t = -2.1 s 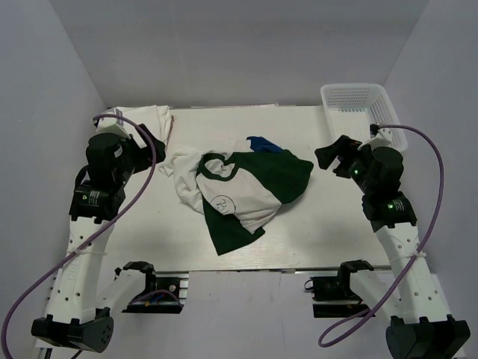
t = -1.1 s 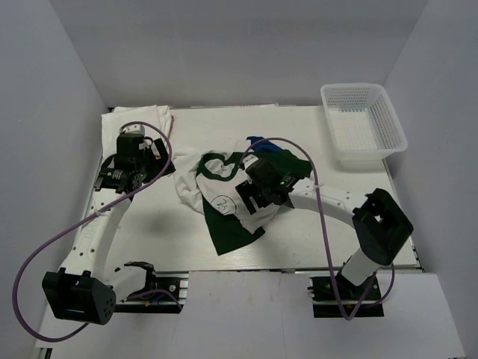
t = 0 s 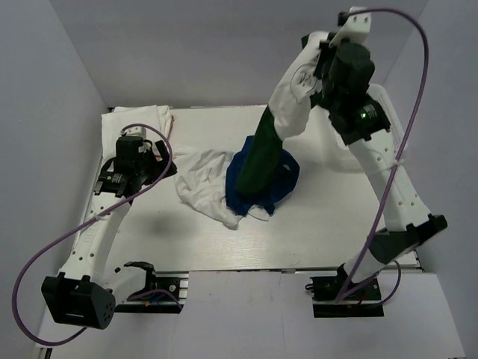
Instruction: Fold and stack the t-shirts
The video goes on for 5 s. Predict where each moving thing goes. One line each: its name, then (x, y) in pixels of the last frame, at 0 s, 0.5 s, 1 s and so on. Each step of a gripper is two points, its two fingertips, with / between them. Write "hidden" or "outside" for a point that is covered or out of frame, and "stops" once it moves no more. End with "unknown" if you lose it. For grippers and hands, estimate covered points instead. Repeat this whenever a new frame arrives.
green and white t-shirt: (288, 114) (359, 64) (397, 65) (371, 83) (350, 119) stops
blue t-shirt: (261, 176) (261, 176) (261, 176) (261, 176) (261, 176) (261, 176) (261, 176) (286, 116) (354, 63) (373, 106) (367, 120)
robot's left gripper: (151, 175)/(175, 166) (151, 177)/(175, 168) (153, 181)/(176, 172) (153, 182)/(177, 173) (152, 185)/(176, 176) (150, 183)/(174, 174) (150, 184)/(174, 175) (148, 183)/(172, 174) (149, 184)/(173, 174) (159, 187)/(181, 178) (163, 190)/(185, 179)
robot's right gripper: (328, 49)/(328, 49) (401, 8)/(402, 8) outside (396, 43)/(397, 43) (364, 59)/(387, 70) (265, 139)/(285, 130) (279, 167)/(279, 167) (305, 64)/(305, 64) outside (389, 71)/(394, 73) (333, 104)/(359, 107)

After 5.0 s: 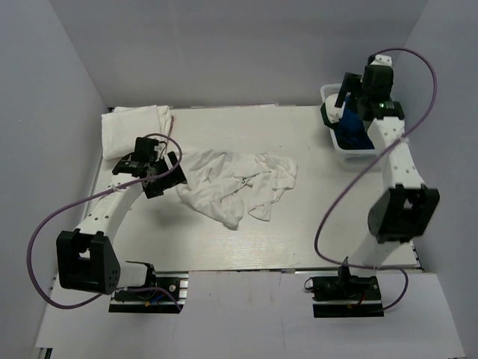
white SpongeBob t-shirt: (231, 182) (231, 182) (230, 183) (230, 170) (228, 134) (228, 169) (228, 215) (228, 215) (229, 210) (226, 197) (224, 197)
robot's left gripper: (163, 192)/(185, 182) (166, 173)/(185, 160) (178, 173)/(180, 172) (178, 159)/(178, 159) (116, 90)/(116, 90) (127, 99)/(127, 99) (157, 174)/(178, 161) (187, 213)/(206, 202) (196, 200)/(215, 190) (194, 179)/(216, 174) (189, 261)/(210, 252)
robot's right gripper: (342, 100)/(367, 105) (289, 149)/(311, 143) (269, 165)/(286, 156) (276, 145)/(276, 145) (370, 85)/(370, 85) (384, 97)/(384, 97) (305, 168)/(329, 168) (297, 176)/(321, 177) (298, 190)/(321, 193) (304, 189)/(327, 194) (303, 186)/(326, 192)

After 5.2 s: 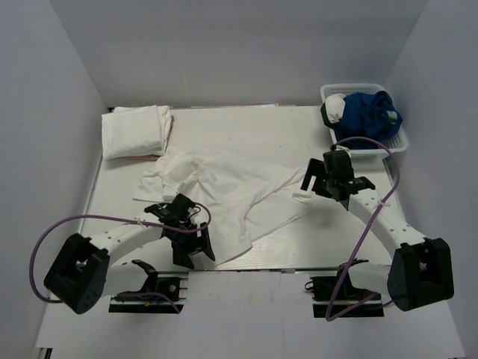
white SpongeBob t-shirt: (223, 197) (223, 197) (225, 194) (229, 192) (229, 192) (241, 178) (258, 156) (237, 149) (249, 180) (256, 199) (253, 197)
robot's left gripper: (194, 267)/(214, 259) (205, 263)/(218, 259) (215, 247)/(215, 247) (225, 199)/(225, 199) (223, 193)/(223, 193) (219, 187)/(219, 187) (187, 105)/(187, 105) (65, 73)/(65, 73) (29, 42)/(29, 42) (211, 66)/(211, 66) (195, 115)/(217, 116)
robot's right gripper: (304, 184)/(326, 191) (305, 188)/(327, 195) (303, 194)/(324, 200) (299, 193)/(314, 197) (294, 185)/(312, 189) (306, 188)/(306, 188) (354, 125)/(354, 125) (445, 101)/(445, 101) outside (333, 125)/(333, 125) (300, 136)/(322, 135)

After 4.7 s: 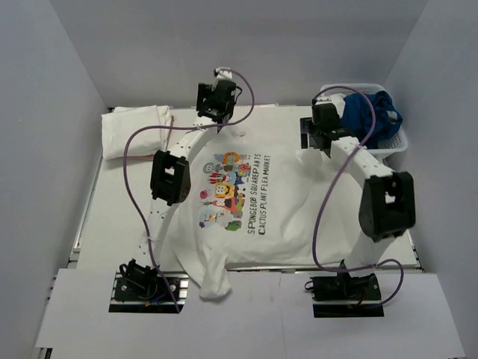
white SpongeBob t-shirt: (252, 203) (254, 193) (254, 193) (255, 179) (254, 169) stops
robot's left gripper: (200, 100)/(221, 101) (189, 113)/(214, 110) (185, 178)/(208, 174) (191, 157)/(211, 153) (191, 148)/(211, 145) (201, 219)/(222, 215) (217, 234)/(222, 233) (243, 221)/(243, 221) (239, 219)/(264, 223) (178, 236)/(203, 222) (179, 245)/(204, 231)
robot's right gripper: (308, 141)/(328, 140) (298, 142)/(321, 142) (296, 172)/(318, 175) (295, 166)/(315, 169) (283, 152)/(304, 151) (281, 185)/(301, 187) (287, 193)/(307, 195) (290, 195)/(312, 198) (294, 196)/(316, 198) (240, 218)/(258, 207) (233, 225)/(238, 222)

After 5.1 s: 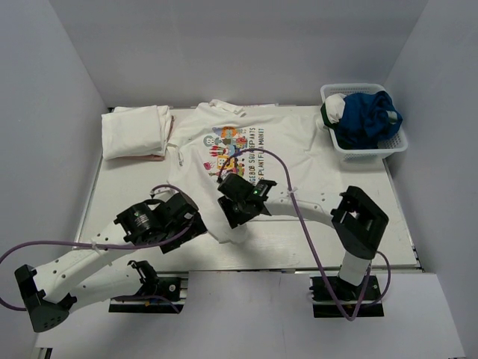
white SpongeBob t-shirt: (255, 168) (255, 168) (255, 168) (256, 167) (256, 167) (256, 167) (256, 167) (255, 169) (252, 175) stops
robot's left gripper: (180, 244)/(205, 231) (181, 243)/(206, 231) (193, 240)/(218, 233) (198, 238)/(223, 232) (211, 237)/(235, 232) (216, 234)/(232, 231) (226, 224)/(226, 224) (226, 228)/(226, 228) (182, 278)/(209, 275) (197, 212)/(224, 208) (182, 177)/(204, 172)
robot's right gripper: (230, 225)/(240, 219) (234, 224)/(234, 224) (224, 197)/(224, 197) (242, 187)/(247, 189) (252, 179)/(272, 178) (253, 204)/(273, 200) (252, 211)/(268, 207) (258, 213)/(258, 213) (258, 257)/(272, 251) (267, 204)/(288, 202) (290, 162)/(311, 166)

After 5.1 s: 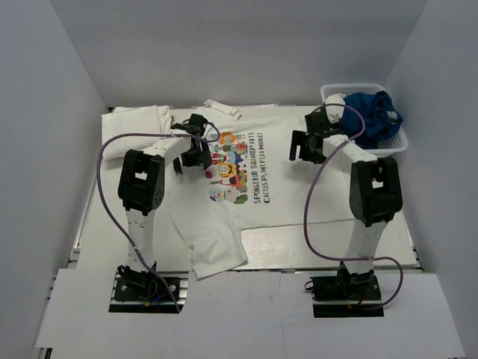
white SpongeBob t-shirt: (252, 177) (250, 166) (249, 162) (249, 162) (249, 162) (248, 164) (247, 169) (246, 174) (246, 178) (249, 166) (251, 158)
robot's left gripper: (181, 172)/(203, 168) (181, 149)/(201, 146) (182, 148)/(203, 146) (176, 219)/(198, 208) (190, 255)/(205, 244) (199, 252)/(199, 252) (195, 263)/(195, 263) (190, 270)/(190, 270) (201, 237)/(201, 237) (205, 172)/(205, 172) (192, 147)/(192, 147)
robot's right gripper: (292, 160)/(313, 162) (295, 150)/(315, 152) (284, 145)/(305, 144) (300, 169)/(321, 177) (321, 176)/(340, 189) (337, 188)/(356, 204) (334, 195)/(349, 209) (339, 219)/(339, 219) (339, 222)/(339, 222) (340, 189)/(340, 189) (333, 177)/(333, 177)

